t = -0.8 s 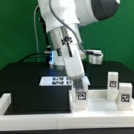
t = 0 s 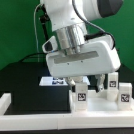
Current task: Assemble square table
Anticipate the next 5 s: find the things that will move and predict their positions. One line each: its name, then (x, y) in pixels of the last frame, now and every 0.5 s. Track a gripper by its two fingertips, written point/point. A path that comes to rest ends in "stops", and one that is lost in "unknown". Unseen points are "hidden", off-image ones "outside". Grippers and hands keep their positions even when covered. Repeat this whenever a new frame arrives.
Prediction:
gripper: (78, 92)/(97, 92) (72, 96)/(98, 93) (76, 96)/(88, 95) (77, 95)/(87, 96) (81, 95)/(84, 98) (76, 95)/(92, 96) (71, 96)/(96, 95) (68, 97)/(93, 93) (75, 96)/(86, 95) (73, 95)/(82, 96) (77, 93)/(79, 96)

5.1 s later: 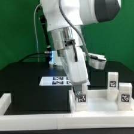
gripper: (77, 93)/(79, 96) (76, 92)/(89, 96) (74, 93)/(97, 94) (66, 96)/(91, 93) (73, 95)/(85, 94) (74, 94)/(83, 95) (79, 94)/(83, 96) (83, 94)/(81, 97) (83, 94)/(80, 97) (85, 89)/(89, 96) (86, 84)/(92, 90)

